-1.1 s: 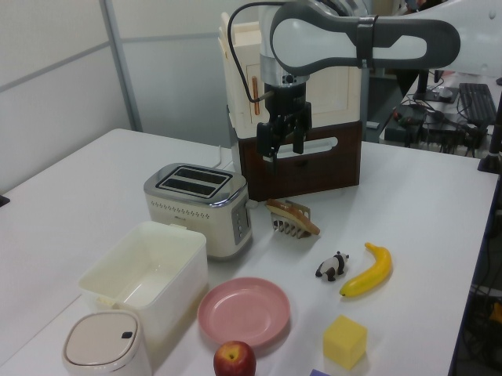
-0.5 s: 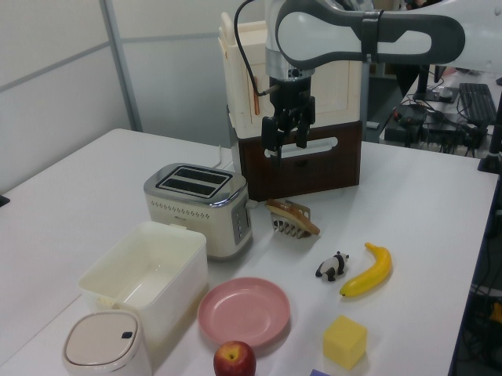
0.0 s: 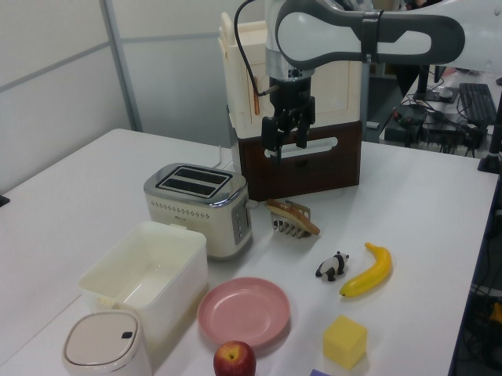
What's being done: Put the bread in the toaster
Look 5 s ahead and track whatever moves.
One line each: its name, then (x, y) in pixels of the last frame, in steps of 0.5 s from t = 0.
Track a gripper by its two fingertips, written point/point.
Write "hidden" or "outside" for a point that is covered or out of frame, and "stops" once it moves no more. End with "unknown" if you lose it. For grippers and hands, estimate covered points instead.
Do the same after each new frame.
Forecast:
slice of bread: (293, 217) (293, 217) (293, 217) (293, 217) (293, 217) (293, 217) (291, 210) (283, 182) (264, 150) (237, 128) (205, 142)
gripper: (301, 147)/(277, 164) (292, 167)/(268, 185) (294, 184)/(272, 204) (299, 194)/(278, 214) (304, 197)/(284, 218) (296, 206)/(288, 215) (292, 207)/(289, 210) (288, 172)/(285, 175) (274, 121)/(270, 124) (245, 115)/(241, 117) (213, 134)/(209, 136)

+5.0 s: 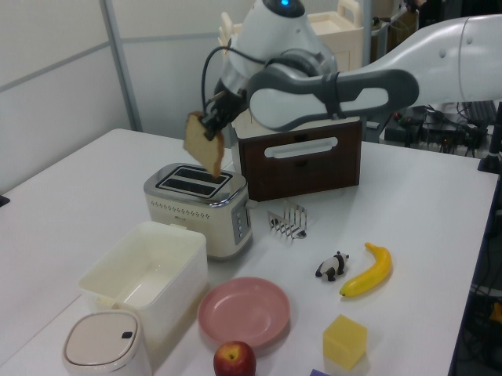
slice of bread: (204, 143) (187, 158) (186, 161) (191, 160) (194, 157) (192, 161) (192, 167) (188, 179) (189, 186) stops
gripper: (211, 135)/(207, 137) (193, 150)/(190, 152) (195, 152)/(191, 154) (199, 150)/(196, 152) (202, 148)/(198, 150) (201, 152)/(197, 154) (200, 159)/(197, 162) (203, 163)/(197, 167) (215, 152)/(190, 171) (257, 143)/(231, 163) (312, 116)/(285, 135)

